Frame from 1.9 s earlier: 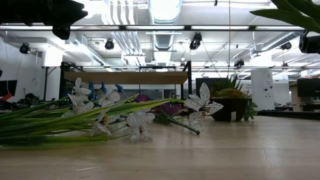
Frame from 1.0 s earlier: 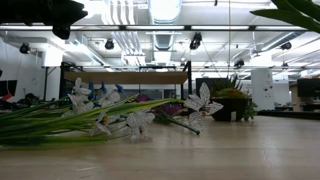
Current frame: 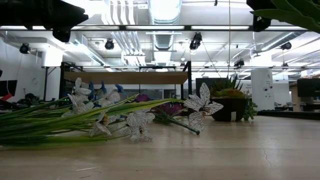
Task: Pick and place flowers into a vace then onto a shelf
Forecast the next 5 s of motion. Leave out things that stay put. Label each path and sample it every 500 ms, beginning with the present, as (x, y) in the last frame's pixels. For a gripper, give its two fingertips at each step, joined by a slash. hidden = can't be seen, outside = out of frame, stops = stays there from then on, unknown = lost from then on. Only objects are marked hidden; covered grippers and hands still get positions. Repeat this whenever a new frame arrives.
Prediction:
robot's left gripper: (89, 18)/(86, 14) (89, 18)/(86, 14) (89, 21)/(86, 17) (90, 23)/(86, 17) (99, 5)/outside (125, 6)/outside (112, 50)/(120, 42) (80, 76)/(90, 72) (61, 102)/(72, 102) (57, 119)/(68, 120) (57, 120)/(62, 121)
robot's right gripper: outside/(248, 0) (259, 15)/(256, 17) (264, 22)/(262, 24) (264, 23)/(261, 25) (264, 25)/(261, 27) (263, 26)/(260, 28) (256, 32)/(254, 33) (254, 33)/(252, 34) (254, 33)/(253, 35) (254, 35)/(252, 36) (254, 37)/(252, 39)

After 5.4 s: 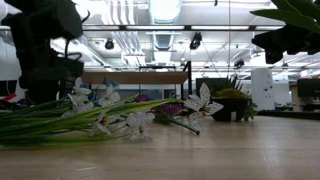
blue flower bunch: (89, 96) (95, 37) hidden hidden hidden hidden hidden hidden hidden hidden hidden
robot's left gripper: (59, 114)/(59, 114) (74, 39)/(74, 39) outside outside outside outside outside outside outside outside outside
robot's right gripper: (254, 39)/(252, 41) (254, 39)/(252, 41) (254, 39)/(252, 41) (252, 40)/(251, 42) (251, 41)/(249, 43) (251, 42)/(250, 44) (251, 42)/(250, 44) (251, 42)/(250, 44) (250, 45)/(249, 47) stops

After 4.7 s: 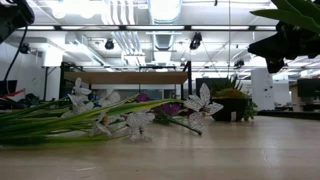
robot's left gripper: outside outside outside outside outside outside outside outside outside (181, 34)/(191, 23) (173, 85)/(185, 80)

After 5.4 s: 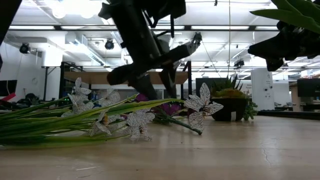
purple flower bunch: (164, 112) (165, 112) (166, 112) (163, 112) (162, 103) (154, 70) (140, 24) hidden hidden hidden hidden
robot's left gripper: (161, 98)/(175, 93) (164, 109)/(177, 103) (160, 118)/(173, 112) (160, 117)/(169, 113) (161, 114)/(162, 113) (148, 50)/(148, 50) (121, 3)/(121, 3) outside outside outside outside

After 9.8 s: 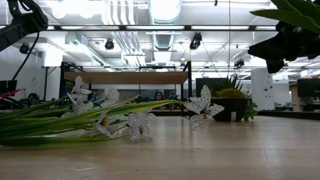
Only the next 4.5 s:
white flower bunch with long green leaves: (98, 118) (98, 118) (98, 118) (98, 118) (98, 118) (98, 118) (98, 118) (98, 118) (95, 118) (82, 122)
robot's left gripper: outside outside outside outside outside outside outside (120, 30)/(122, 9) (58, 106)/(42, 102) (35, 133)/(13, 139)

